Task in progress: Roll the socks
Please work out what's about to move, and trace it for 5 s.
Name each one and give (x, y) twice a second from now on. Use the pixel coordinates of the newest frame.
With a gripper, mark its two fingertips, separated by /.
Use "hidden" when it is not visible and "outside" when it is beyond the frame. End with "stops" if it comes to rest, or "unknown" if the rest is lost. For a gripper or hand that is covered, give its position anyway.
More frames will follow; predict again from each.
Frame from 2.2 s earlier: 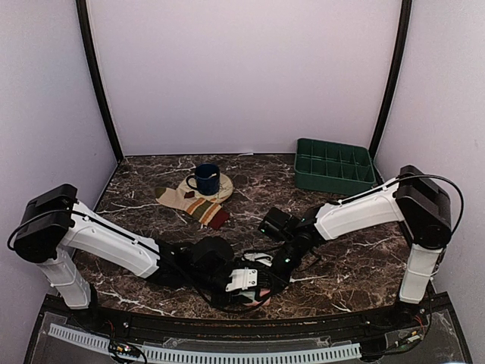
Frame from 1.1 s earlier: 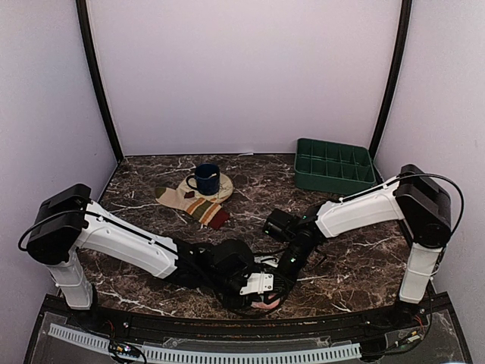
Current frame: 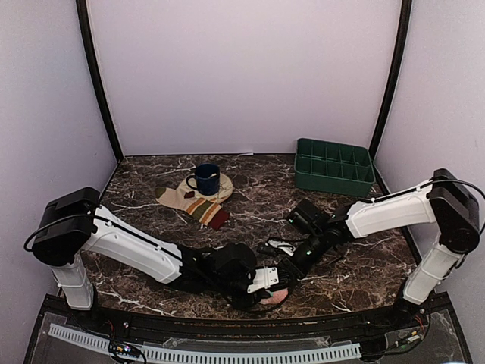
pink sock: (269, 293) (269, 293) (269, 293) (269, 292) (269, 291) (268, 289) (266, 287) (263, 287) (260, 287) (256, 287) (248, 288)
green divided tray: (334, 167) (334, 167) (334, 167) (335, 167) (335, 167) (335, 168) (332, 180) (308, 203) (289, 218) (282, 223) (282, 223)
robot's left gripper: (265, 292)/(266, 296) (265, 291)/(266, 295) (265, 291)/(266, 295) (265, 291)/(266, 295) (265, 291)/(266, 294) (264, 288)/(265, 292) (263, 286)/(264, 290) (260, 286)/(261, 289) (256, 285)/(257, 289) (253, 286)/(255, 289) (245, 289)/(247, 292)
robot's right gripper: (270, 289)/(276, 283) (278, 265)/(286, 260) (295, 189)/(301, 188) (316, 159)/(322, 159) (326, 163)/(332, 163) (327, 169)/(329, 169) (325, 181)/(325, 181) (298, 210)/(298, 210) (270, 230)/(270, 230) (266, 231)/(277, 231) (266, 214)/(277, 214)

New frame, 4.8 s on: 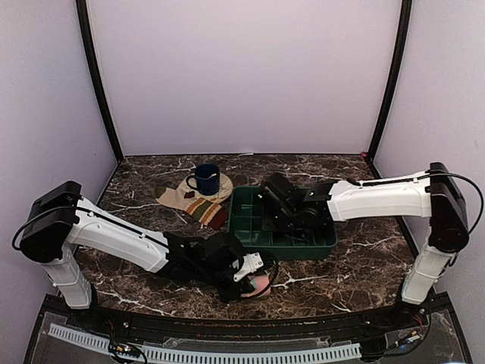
pink sock: (254, 287) (242, 290) (245, 248) (249, 210) (251, 206) hidden hidden hidden (269, 231) (267, 231) (264, 231)
robot's left gripper: (250, 287)/(251, 290) (238, 288)/(240, 291) (238, 239)/(241, 241) (236, 204)/(239, 206) (243, 197)/(246, 198) (255, 202)/(259, 203) (252, 212)/(255, 214) (257, 222)/(261, 223) (259, 226)/(263, 227) stops
robot's right gripper: (265, 220)/(276, 220) (269, 209)/(280, 210) (277, 199)/(288, 200) (289, 191)/(300, 192) (290, 193)/(301, 194) (295, 197)/(305, 198) (299, 202)/(309, 203) (302, 202)/(312, 204) stops

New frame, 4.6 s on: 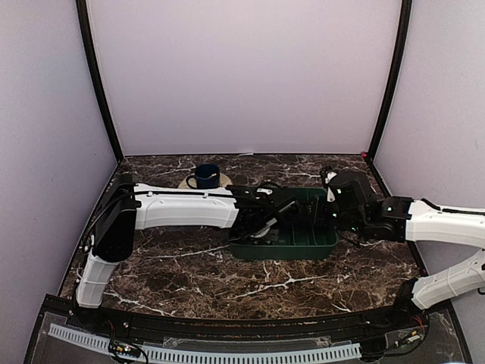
robot's left gripper: (259, 228)/(262, 228) (259, 228)/(262, 228) (260, 228)/(263, 228) (260, 230)/(264, 230) (260, 232)/(264, 232) (261, 235)/(264, 235) (259, 237)/(262, 238) (255, 239)/(265, 241) (256, 238)/(266, 240) (261, 233)/(272, 235) (258, 231)/(272, 235)
robot's right gripper: (305, 204)/(315, 205) (302, 205)/(312, 206) (298, 204)/(308, 205) (294, 202)/(304, 203) (292, 204)/(303, 205) (291, 203)/(301, 204) stops

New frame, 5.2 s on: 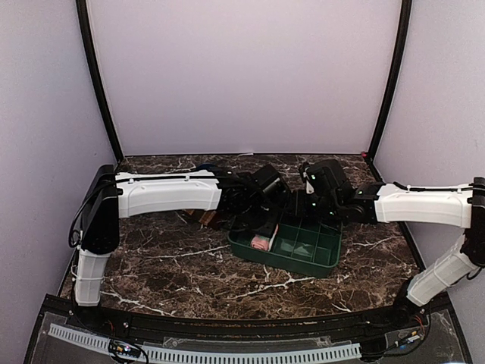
pink sock: (264, 237) (264, 237) (264, 237) (264, 237) (264, 237) (264, 237) (264, 237) (264, 237) (267, 230) (271, 217) (270, 202)
green divided tray: (286, 231) (286, 231) (286, 231) (286, 231) (286, 231) (286, 231) (286, 231) (286, 231) (288, 224) (290, 210) (288, 196)
robot's left gripper: (259, 228)/(274, 231) (262, 220)/(277, 224) (261, 224)/(275, 228) (262, 228)/(273, 232) (262, 228)/(274, 231) (245, 197)/(260, 200) (196, 220)/(211, 223) (197, 218)/(212, 220) (208, 210)/(223, 212) (213, 208)/(227, 209) (212, 219)/(226, 220)
robot's right gripper: (288, 201)/(298, 202) (288, 201)/(298, 202) (288, 201)/(298, 202) (289, 199)/(299, 201) (290, 199)/(300, 200) (289, 196)/(299, 197) (271, 237)/(279, 236) (265, 267)/(271, 266) (279, 260)/(285, 260) (287, 241)/(292, 241) (281, 225)/(286, 225)

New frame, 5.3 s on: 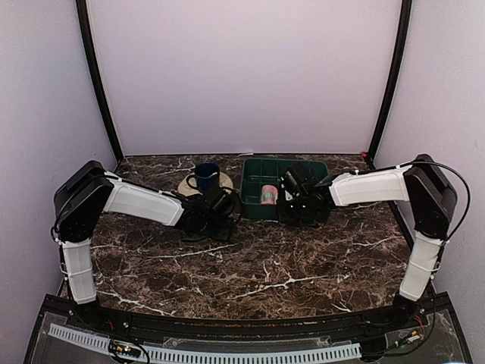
robot's left gripper: (217, 230)/(231, 232) (230, 251)/(245, 254) (247, 268)/(262, 274) (216, 212)/(241, 221) (184, 206)/(208, 211) (177, 219)/(201, 221) (180, 227)/(203, 229) (182, 229)/(201, 231) (181, 231)/(197, 232) (179, 236)/(194, 236) (171, 239)/(189, 239)
robot's right gripper: (279, 216)/(284, 216) (280, 208)/(285, 208) (290, 216)/(296, 216) (285, 210)/(314, 207) (277, 195)/(292, 197) (261, 242)/(277, 245) (255, 262)/(272, 267) (255, 273)/(271, 278) (249, 272)/(264, 277) (248, 272)/(253, 274) (265, 268)/(265, 268)

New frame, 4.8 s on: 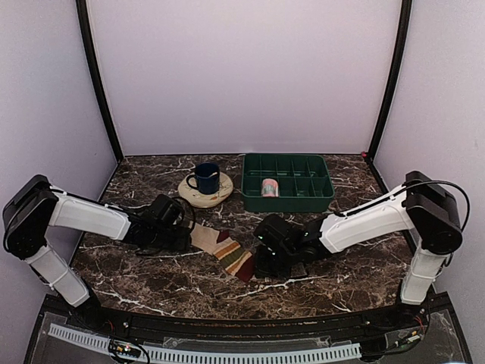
beige striped sock: (221, 249) (221, 249) (221, 249) (220, 249) (220, 248) (223, 246) (240, 239) (248, 235) stops
robot's left gripper: (174, 240)/(191, 240) (169, 232)/(188, 232) (165, 231)/(185, 233) (165, 229)/(183, 230) (166, 229)/(183, 230) (164, 220)/(182, 220) (171, 225)/(189, 226) (175, 225)/(193, 227) (178, 223)/(196, 225) (178, 218)/(196, 221) (178, 215)/(196, 217)
robot's right gripper: (257, 271)/(257, 271) (289, 260)/(289, 260) (253, 257)/(265, 257) (245, 270)/(259, 268) (254, 272)/(257, 272) (274, 263)/(274, 263) (298, 242)/(298, 242) (294, 240)/(304, 236) (296, 244)/(305, 244) (291, 242)/(299, 243) (289, 244)/(296, 245)

